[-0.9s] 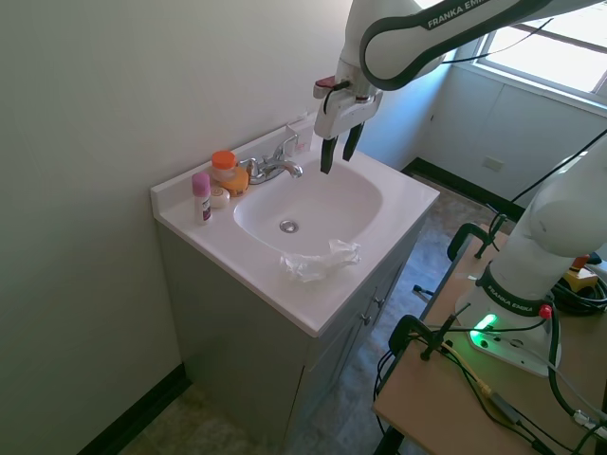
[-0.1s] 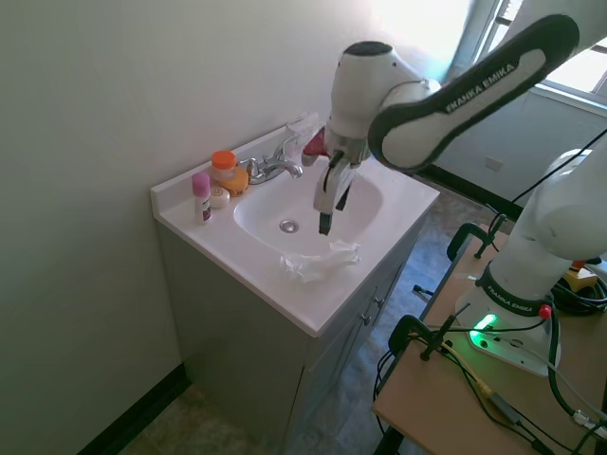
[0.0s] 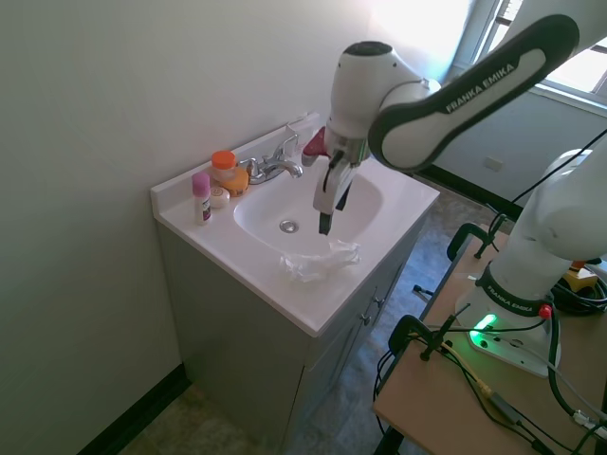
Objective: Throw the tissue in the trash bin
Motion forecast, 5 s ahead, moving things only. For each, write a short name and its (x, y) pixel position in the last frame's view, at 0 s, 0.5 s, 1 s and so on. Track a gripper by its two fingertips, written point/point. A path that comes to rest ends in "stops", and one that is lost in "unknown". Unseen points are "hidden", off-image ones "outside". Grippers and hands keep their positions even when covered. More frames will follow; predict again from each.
crumpled white tissue: (320, 262) (320, 262) (321, 263) (321, 263) (321, 263) (312, 241) (339, 136) (371, 112) (381, 126) (380, 151) (376, 155)
robot gripper: (323, 233)/(340, 209) (323, 255)/(339, 228) (330, 274)/(344, 243) (332, 272)/(345, 247) (336, 269)/(341, 258) (331, 249)/(333, 245) (354, 151)/(357, 152) (376, 124)/(379, 126) (384, 133)/(387, 134) (385, 152)/(388, 154) (380, 154)/(385, 156)

